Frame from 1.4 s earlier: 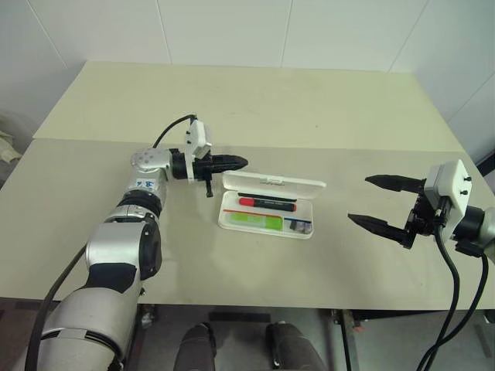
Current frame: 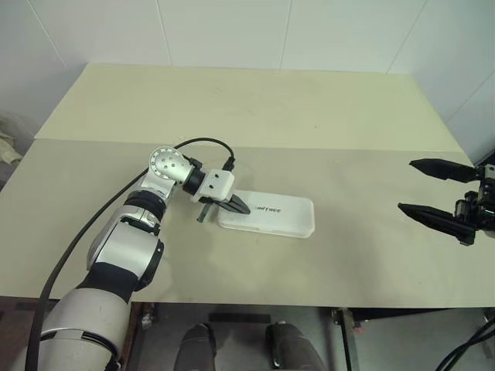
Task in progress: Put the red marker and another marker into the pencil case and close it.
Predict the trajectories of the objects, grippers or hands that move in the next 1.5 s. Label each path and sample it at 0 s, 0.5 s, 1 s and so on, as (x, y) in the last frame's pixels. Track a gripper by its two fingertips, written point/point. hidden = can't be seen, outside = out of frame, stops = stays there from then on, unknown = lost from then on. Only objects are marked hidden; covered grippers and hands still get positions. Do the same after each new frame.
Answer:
left gripper: (250, 211)/(249, 213) (241, 196)/(241, 198) (231, 176)/(230, 178) (220, 159)/(220, 165)
right gripper: (409, 163)/(398, 205) (401, 160)/(388, 201) (389, 157)/(375, 196) (381, 156)/(367, 195)

